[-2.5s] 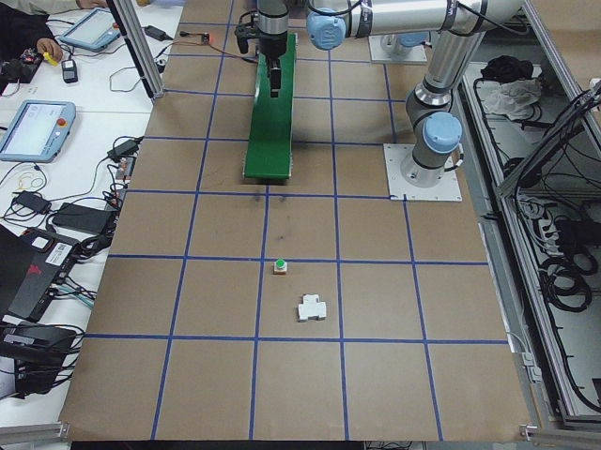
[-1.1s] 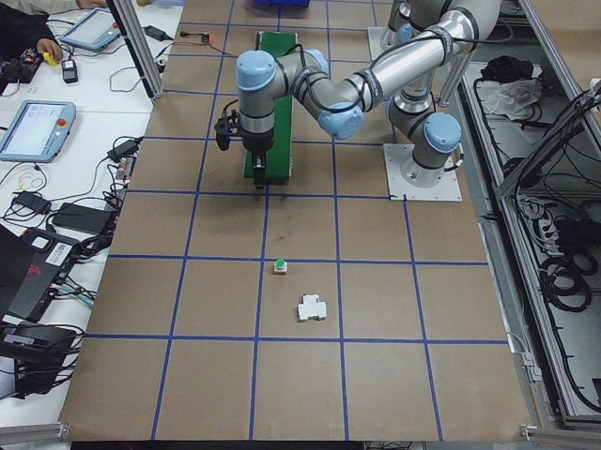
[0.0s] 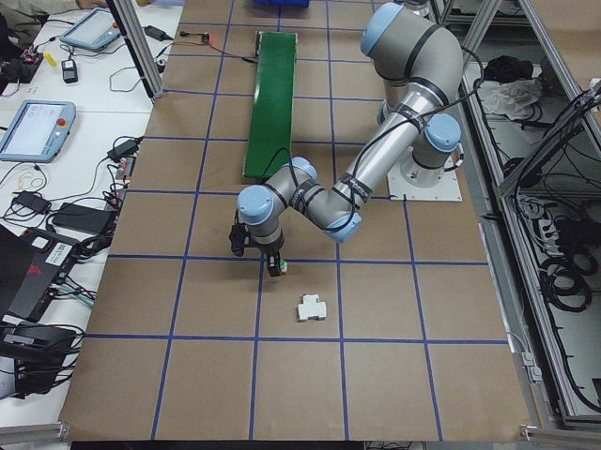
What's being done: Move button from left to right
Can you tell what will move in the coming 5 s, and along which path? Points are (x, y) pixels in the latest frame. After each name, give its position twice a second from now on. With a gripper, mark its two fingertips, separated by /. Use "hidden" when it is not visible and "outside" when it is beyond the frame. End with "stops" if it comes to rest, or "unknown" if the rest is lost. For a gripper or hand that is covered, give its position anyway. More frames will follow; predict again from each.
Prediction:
green push button: (280, 267) (280, 267) (280, 267) (280, 267) (280, 267) (280, 267) (282, 261) (283, 255) (281, 237) (269, 189) (264, 159)
robot's left gripper: (277, 270)/(275, 243) (276, 276)/(275, 249) (275, 278)/(274, 252) (276, 278)/(275, 254) (276, 278)/(275, 254) (277, 277)/(276, 255) (278, 267)/(278, 266) (280, 265)/(280, 265) (281, 248)/(281, 248) (264, 185)/(264, 185) (257, 146)/(257, 146)

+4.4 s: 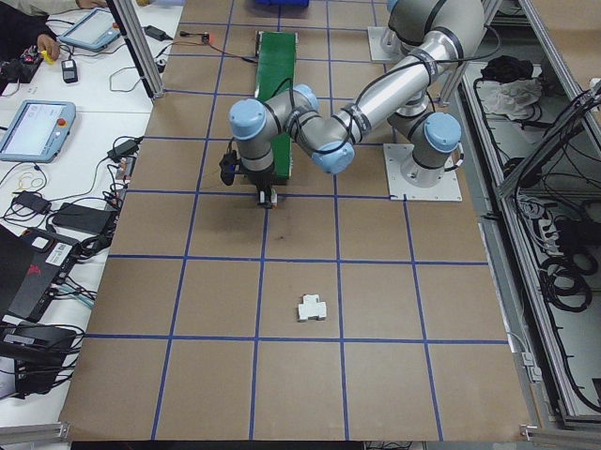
green push button: (270, 197) (266, 166) (261, 146) (259, 157) (260, 154) (261, 149) (262, 135) (263, 122) (265, 110) (266, 99) (267, 93)
robot's left gripper: (269, 203)/(269, 203) (257, 149)/(257, 149) (261, 149)/(261, 149) (258, 161)/(259, 157) (256, 168)/(261, 148) (262, 156)/(265, 136) (283, 126)/(282, 106) (277, 112)/(275, 92) stops
robot's right gripper: outside outside outside outside outside outside outside (265, 8)/outside (264, 22)/(265, 16) (265, 41)/(267, 37) (264, 53)/(267, 49)

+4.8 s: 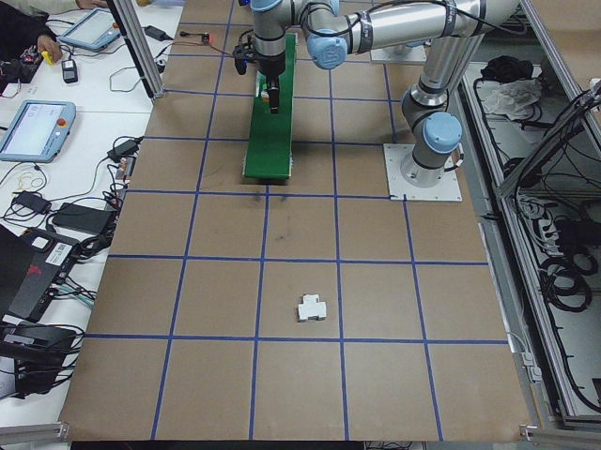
robot's right gripper: (265, 47)/(267, 43) (265, 56)/(268, 52) (265, 61)/(270, 56) (269, 65)/(270, 64) (273, 61)/(273, 61) (267, 35)/(267, 35) outside outside outside outside outside

